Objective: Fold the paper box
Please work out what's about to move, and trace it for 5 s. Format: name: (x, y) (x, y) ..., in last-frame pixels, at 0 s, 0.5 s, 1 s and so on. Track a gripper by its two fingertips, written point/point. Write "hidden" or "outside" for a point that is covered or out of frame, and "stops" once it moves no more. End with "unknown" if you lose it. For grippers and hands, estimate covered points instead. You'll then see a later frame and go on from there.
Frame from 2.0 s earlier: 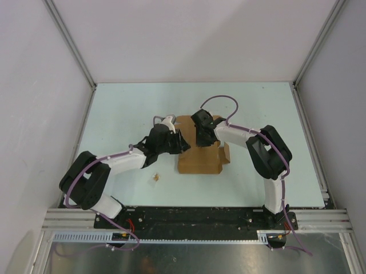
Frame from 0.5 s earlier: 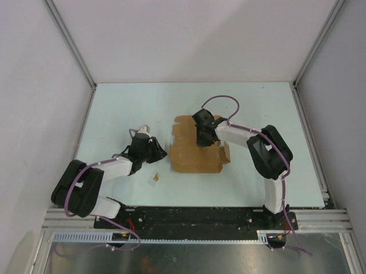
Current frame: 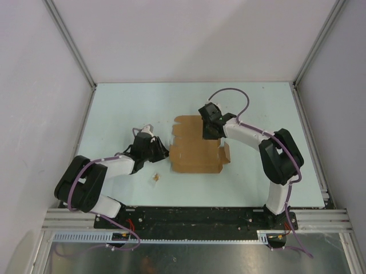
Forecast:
robot's left gripper: (165, 155)/(170, 153) (166, 155)/(171, 153) (174, 151)/(178, 150) (181, 153)/(186, 152) (184, 154)/(187, 154) (184, 154)/(187, 153) (177, 149)/(188, 149) (176, 151)/(190, 151) (179, 152)/(195, 152) (181, 153)/(190, 153) (182, 153)/(184, 153)

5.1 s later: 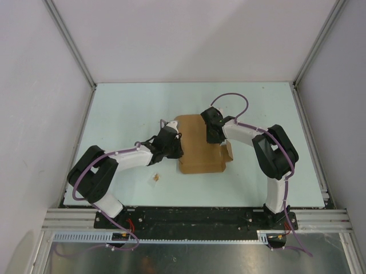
robot's left gripper: (182, 153)/(183, 153) (173, 150)/(187, 151) (173, 161)/(173, 161) (179, 168)/(179, 168) (183, 165)/(183, 165) (188, 166)/(188, 166) (191, 167)/(191, 167) (184, 152)/(189, 153) (159, 141)/(176, 140) (157, 142)/(174, 140) (157, 140)/(174, 138)
robot's right gripper: (211, 142)/(214, 142) (211, 142)/(214, 142) (211, 142)/(213, 142) (211, 142)/(213, 142) (211, 142)/(213, 142) (211, 142)/(213, 142) (211, 142)/(213, 142) (212, 142)/(214, 142) (212, 146)/(225, 147) (206, 171)/(217, 179) (203, 168)/(209, 178)

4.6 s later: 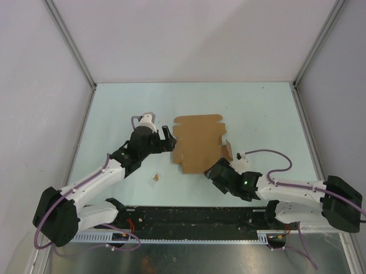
brown cardboard box blank: (200, 144) (200, 144) (199, 142) (198, 138) (197, 137) (204, 135) (207, 143) (200, 156) (199, 160) (204, 158) (204, 163)
robot's right gripper: (206, 172)/(215, 181) (203, 166)/(208, 176) (209, 157)/(211, 167) (215, 144)/(218, 151) (212, 149)/(212, 150) (223, 144)/(223, 144) (229, 138)/(229, 138) (220, 141)/(220, 141) (215, 137)/(215, 137) (213, 137)/(213, 137) (212, 141)/(212, 141)

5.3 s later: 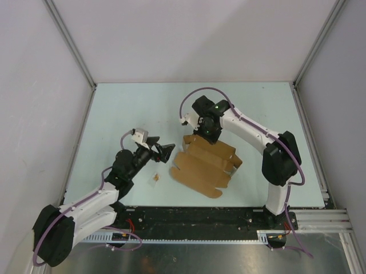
brown cardboard box blank: (205, 166) (204, 165) (201, 163) (201, 164) (200, 162) (200, 162) (200, 166) (200, 172) (200, 176) stops
robot's left gripper: (159, 137)/(174, 144) (160, 141)/(173, 148) (159, 141)/(172, 147) (162, 136)/(171, 140) (170, 133)/(174, 137) (166, 124)/(178, 132) (156, 122)/(167, 125) (157, 128)/(168, 132) (165, 141)/(174, 147) (171, 148)/(178, 153) (176, 152)/(182, 157)
robot's right gripper: (212, 143)/(212, 143) (210, 144)/(210, 143) (212, 140)/(212, 140) (211, 140)/(211, 140) (212, 136)/(212, 136) (211, 134)/(211, 134) (209, 140)/(209, 140) (207, 144)/(207, 144) stops

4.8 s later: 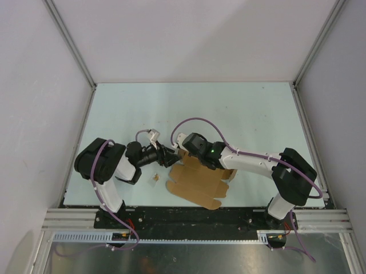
robot's left gripper: (175, 151)/(181, 156) (177, 154)/(182, 159) (179, 155)/(182, 159) (179, 161)/(182, 165) (173, 157)/(176, 161) (172, 149)/(176, 152) (179, 152)/(182, 156) (180, 157)/(183, 160) (180, 162)/(183, 165) (178, 156)/(182, 160) (178, 156)/(181, 160)
robot's right gripper: (208, 146)/(208, 146) (208, 147)/(208, 147) (207, 147)/(207, 147) (206, 149)/(206, 149) (205, 151)/(205, 151) (205, 152)/(205, 152) (205, 153)/(205, 153) (205, 153)/(205, 153) (207, 153)/(207, 153) (206, 155)/(206, 155) (205, 158)/(205, 158)

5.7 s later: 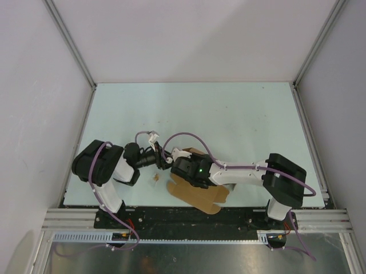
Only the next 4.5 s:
robot's left gripper: (177, 156)/(180, 160) (180, 150)/(182, 154) (184, 155)/(186, 158) (187, 158)/(189, 161) (185, 160)/(189, 164) (183, 156)/(189, 161) (184, 155)/(191, 161) (189, 157)/(194, 163) (192, 155)/(194, 158) (192, 155)/(195, 158)

